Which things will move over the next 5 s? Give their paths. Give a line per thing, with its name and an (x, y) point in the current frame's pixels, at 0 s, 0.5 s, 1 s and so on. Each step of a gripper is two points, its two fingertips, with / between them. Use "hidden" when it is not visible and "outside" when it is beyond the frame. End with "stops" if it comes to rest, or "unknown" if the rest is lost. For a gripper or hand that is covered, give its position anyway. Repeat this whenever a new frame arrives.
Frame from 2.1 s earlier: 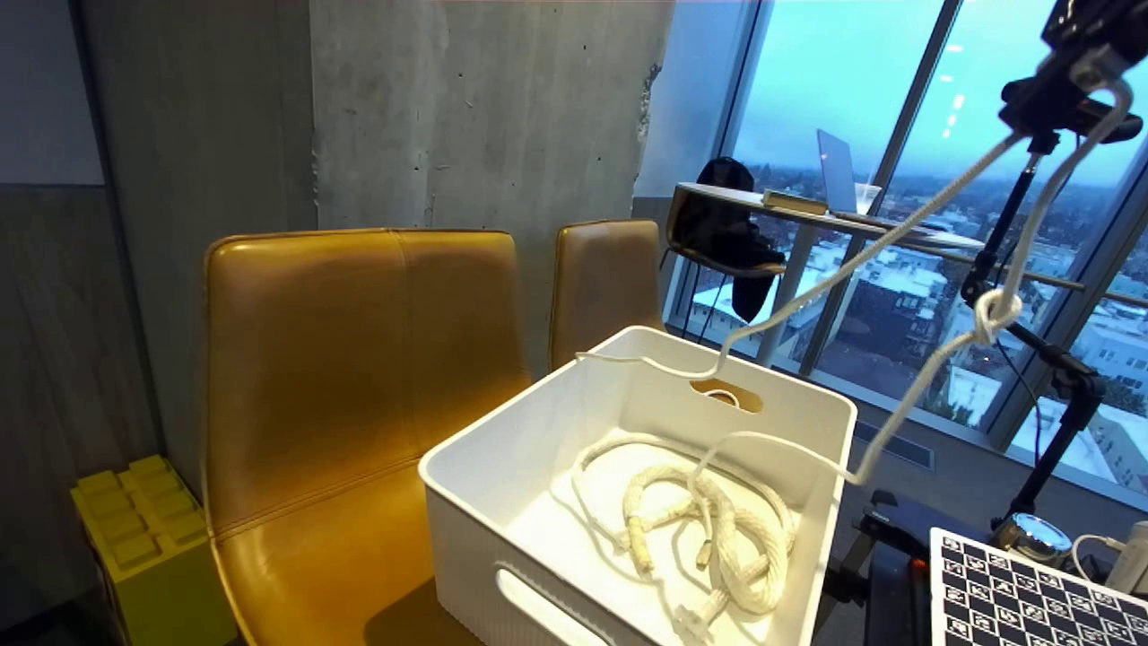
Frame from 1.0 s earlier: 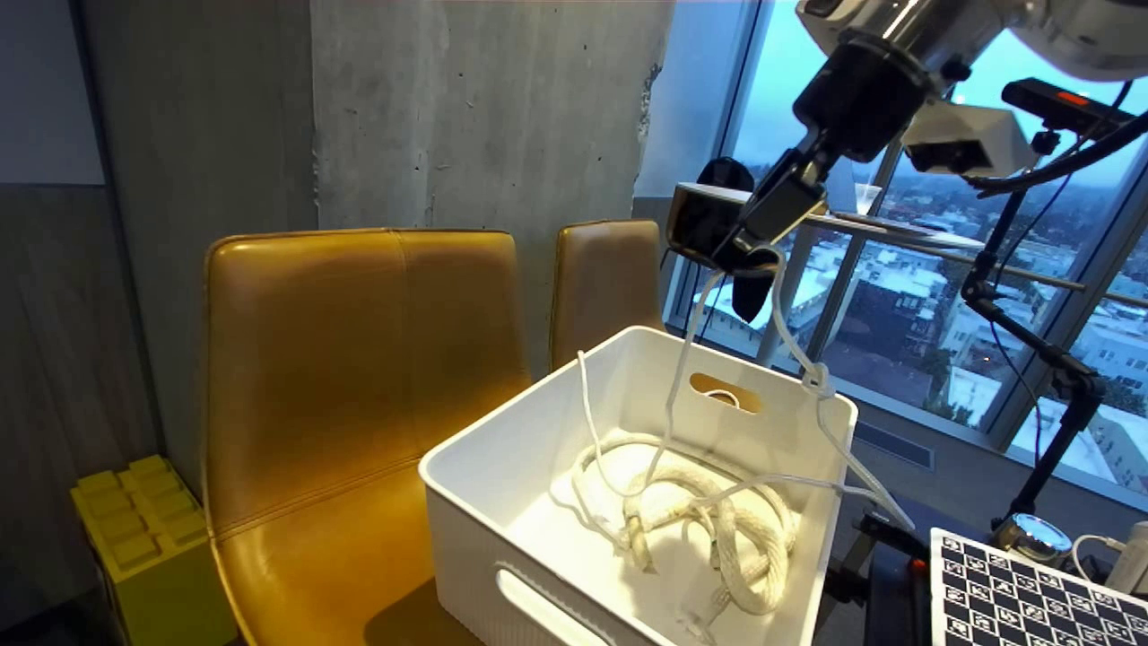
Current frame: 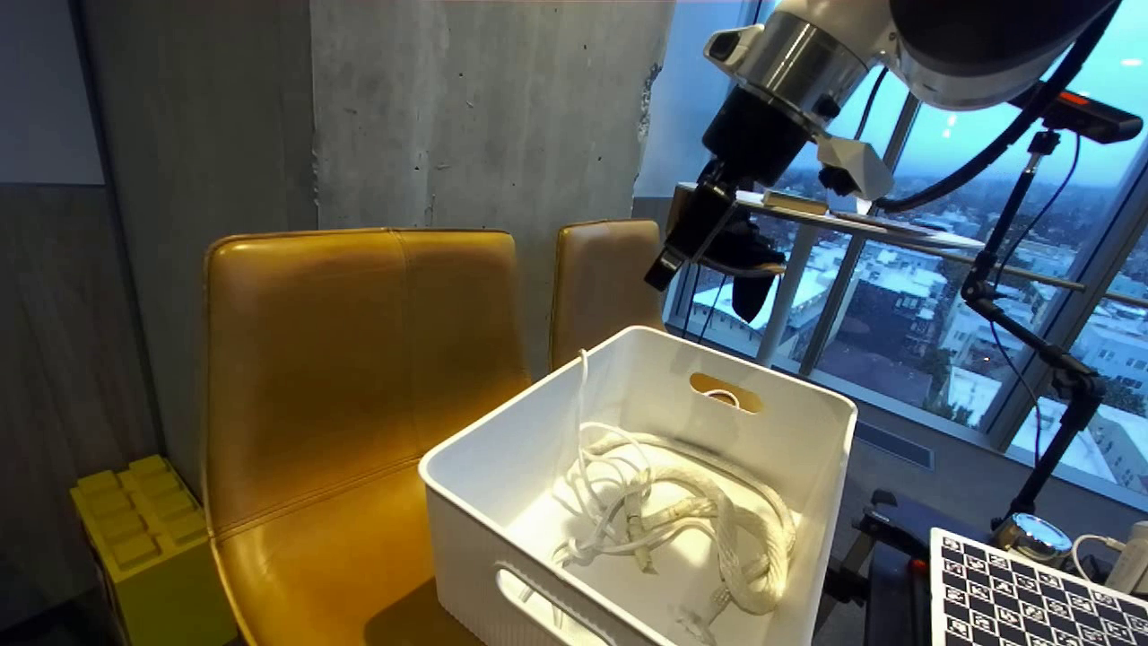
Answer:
gripper: (664, 267)/(654, 285) (652, 276)/(633, 298) (621, 310)/(597, 333) (596, 317)/(568, 339) (577, 338)/(545, 362) (577, 347)/(542, 372) (562, 363)/(544, 376) (554, 364)/(553, 364) (558, 307)/(551, 310) (592, 318)/(563, 335) (616, 340)/(581, 369)

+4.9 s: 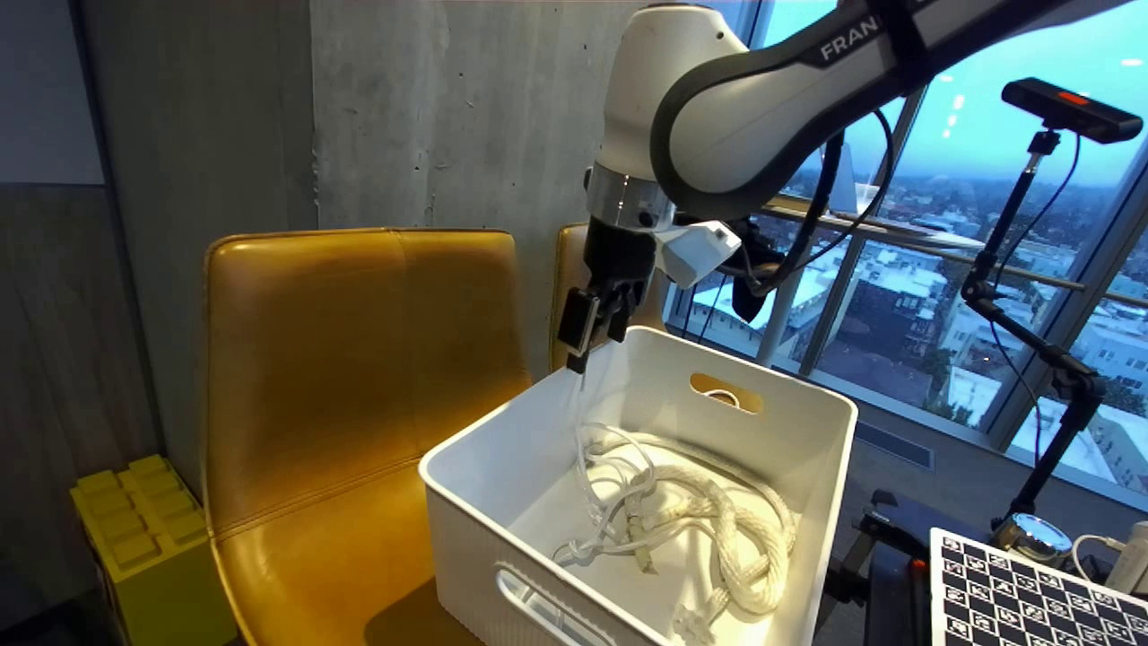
long knotted white cord: (606, 493) (606, 493) (606, 493) (606, 492) (607, 491) (606, 475) (601, 443) (629, 408) (691, 410) (676, 444) (638, 503)
gripper: (614, 338)/(578, 367) (621, 340)/(585, 370) (619, 341)/(584, 371) (614, 349)/(588, 372) (601, 370)/(596, 375) (597, 368)/(595, 370) (616, 318)/(615, 319) (708, 245)/(707, 247) (833, 223)/(835, 224) (787, 284)/(788, 285) (744, 302)/(742, 317)

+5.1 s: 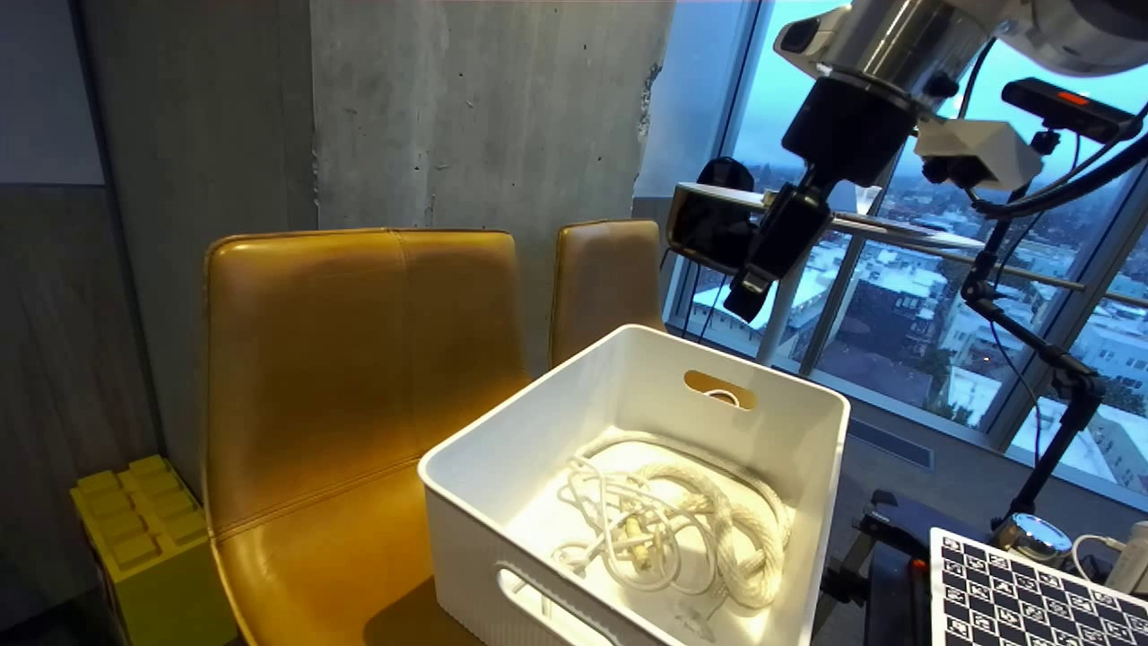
gripper: (738, 293)/(734, 310) (752, 256)/(740, 272) (773, 268)/(758, 282) (749, 305)/(731, 320) (728, 345)/(708, 363) (713, 370)/(690, 389) (698, 388)/(674, 407) (692, 403)/(667, 425) (677, 408)/(661, 421) (668, 415)/(666, 416) (665, 412)/(663, 414)

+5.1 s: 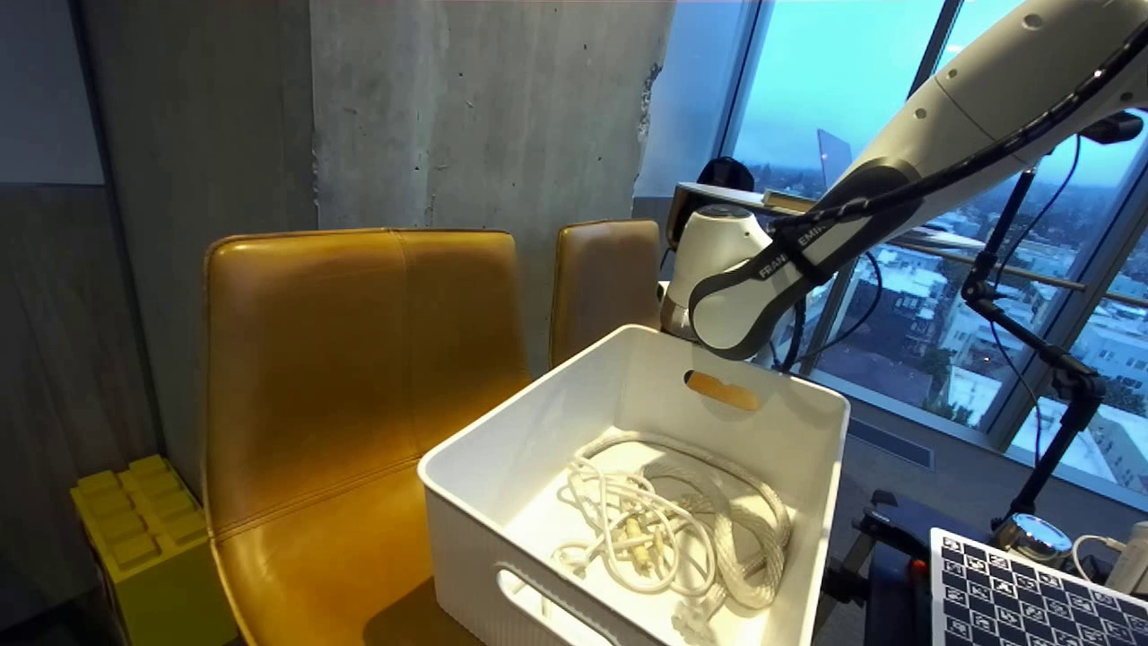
short white rope: hidden hidden hidden hidden hidden hidden hidden (700, 411) (690, 342) (681, 295) (678, 418)
gripper: (663, 410)/(661, 412) (665, 378)/(663, 380) (680, 379)/(680, 380) (696, 381)/(688, 389) (703, 396)/(684, 420) (698, 411)/(683, 431) (696, 415)/(686, 428) (701, 416)/(701, 417) (694, 332)/(693, 333) (690, 265)/(689, 266) (729, 298)/(729, 300)

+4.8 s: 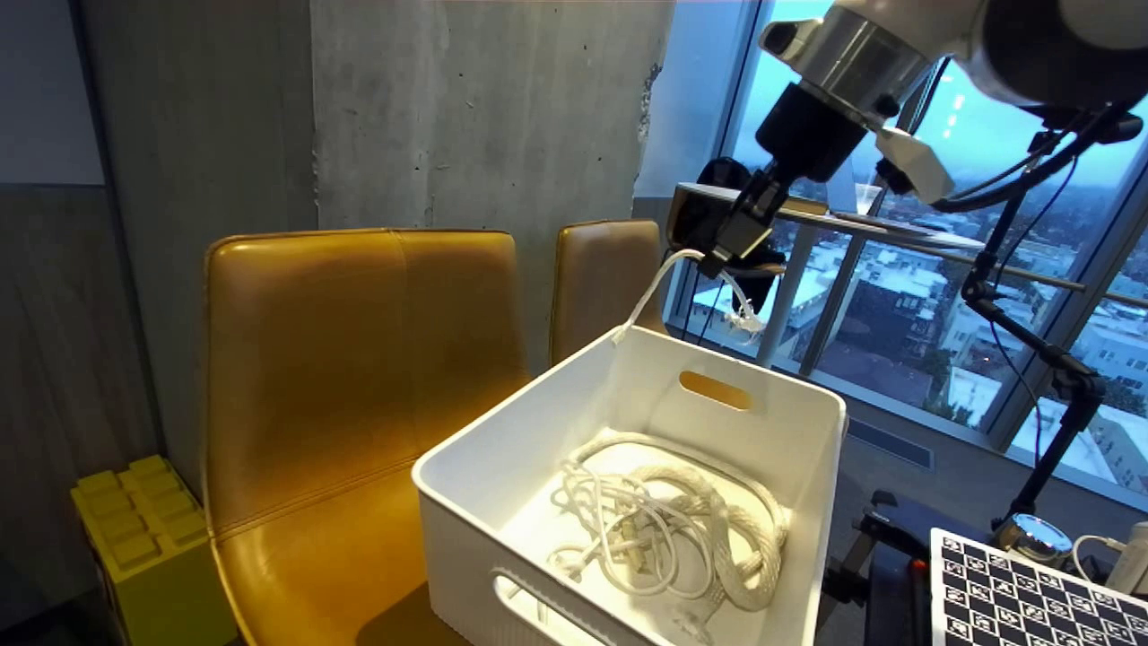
short white rope: (687, 296) (665, 601) (662, 623) stops
white rope with frayed ends: hidden hidden hidden hidden hidden hidden hidden hidden hidden (700, 398) (677, 366)
gripper: (705, 271)/(705, 272) (772, 328)/(775, 348) (798, 282)/(797, 311) (787, 281)/(773, 298) (761, 326)/(741, 342) (742, 368)/(721, 384) (729, 385)/(707, 402) (724, 401)/(703, 418) (722, 402)/(713, 409) (713, 383)/(712, 383) (688, 307)/(688, 308)

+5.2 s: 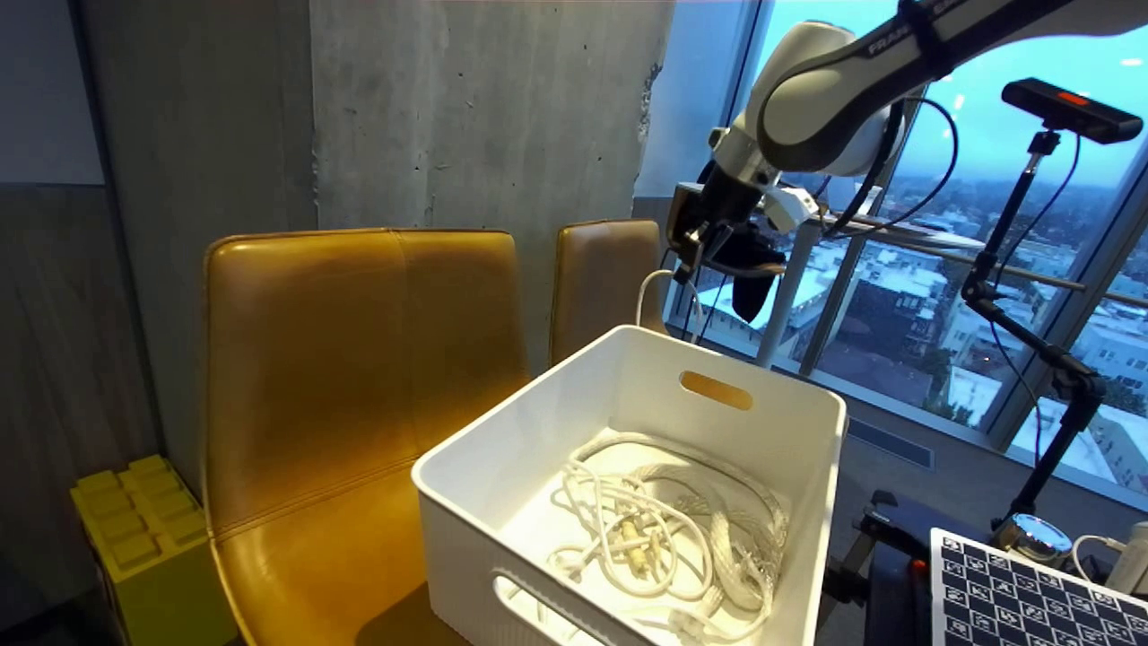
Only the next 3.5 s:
white rope with frayed ends: (664, 346) (666, 305) (684, 268) (781, 269) (757, 318) (740, 384) (724, 450) (710, 502)
gripper: (681, 281)/(680, 282) (686, 231)/(686, 232) (748, 133)/(749, 133) (869, 48)/(871, 48) (806, 171)/(806, 171) (775, 234)/(776, 241) (785, 237)/(785, 252) (786, 237)/(786, 251)

